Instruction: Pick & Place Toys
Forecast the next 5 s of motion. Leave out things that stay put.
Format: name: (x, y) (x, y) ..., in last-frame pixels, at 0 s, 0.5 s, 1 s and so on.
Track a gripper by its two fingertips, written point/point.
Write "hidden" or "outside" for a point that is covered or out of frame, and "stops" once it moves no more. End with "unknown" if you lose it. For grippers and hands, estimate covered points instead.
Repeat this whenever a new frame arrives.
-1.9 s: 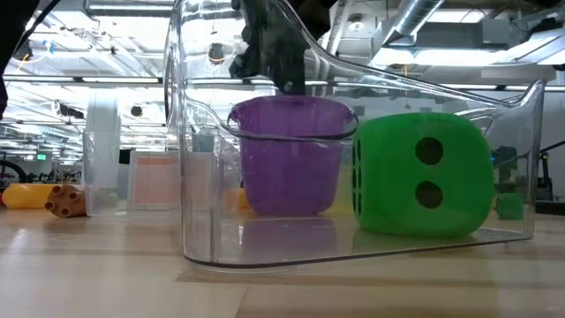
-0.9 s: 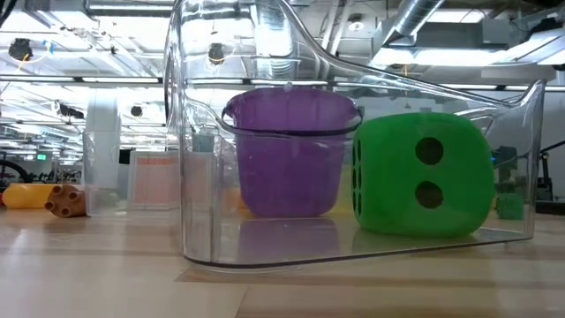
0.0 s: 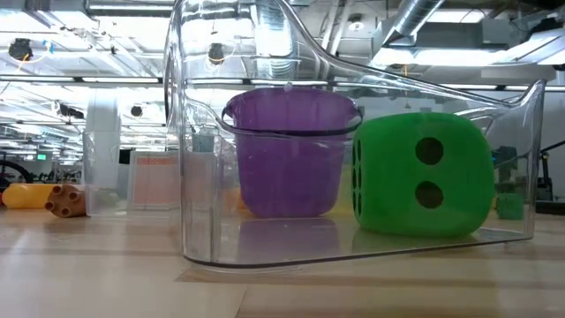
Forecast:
clear plastic bin: (340, 147) (346, 149) (353, 152) stops
robot's left gripper: outside (236, 31)/(236, 31) outside outside outside outside stops

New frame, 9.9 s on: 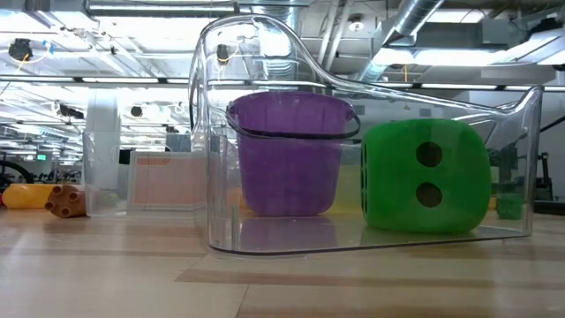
green foam die: hidden hidden hidden hidden hidden hidden hidden hidden hidden (556, 26) (414, 14)

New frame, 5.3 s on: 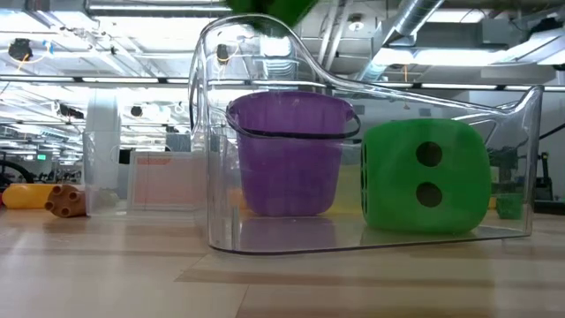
green foam die: (271, 2) (299, 65) (315, 70) (321, 140) (324, 172) stops
robot's right gripper: outside (277, 23)/(340, 69) (281, 28)/(357, 80) (268, 22)/(348, 79) outside outside outside outside outside outside outside

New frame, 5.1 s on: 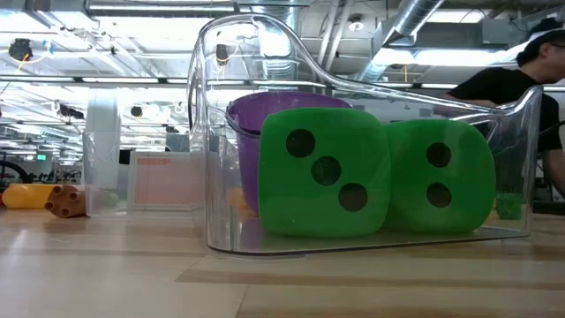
robot's left gripper: outside outside outside outside outside outside outside (221, 102)/(228, 101) (203, 149)/(223, 152) (182, 178)/(204, 180) (177, 189)/(200, 190)
robot's right gripper: outside outside outside outside outside (531, 75)/(557, 112) (462, 71)/(498, 102) (457, 65)/(491, 98) (460, 59)/(493, 93) stops

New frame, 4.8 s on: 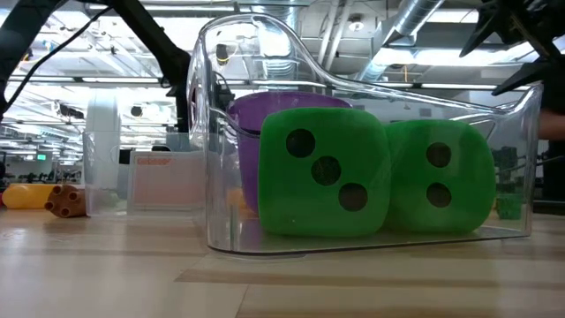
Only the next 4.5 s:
robot's left gripper: (183, 185)/(205, 187) (181, 190)/(204, 189) (177, 202)/(200, 203) (182, 203)/(196, 204) (188, 186)/(203, 185) (218, 146)/(232, 140) (283, 99)/(295, 85) (343, 54)/(355, 34) (409, 88)/(427, 70) (408, 132)/(427, 121)
robot's right gripper: (461, 59)/(493, 93) (461, 59)/(493, 94) (462, 61)/(494, 95) (463, 62)/(495, 96) (463, 62)/(495, 96) (462, 65)/(494, 96) (460, 63)/(491, 95) (458, 57)/(487, 91) (467, 18)/(481, 65) (468, 15)/(481, 61)

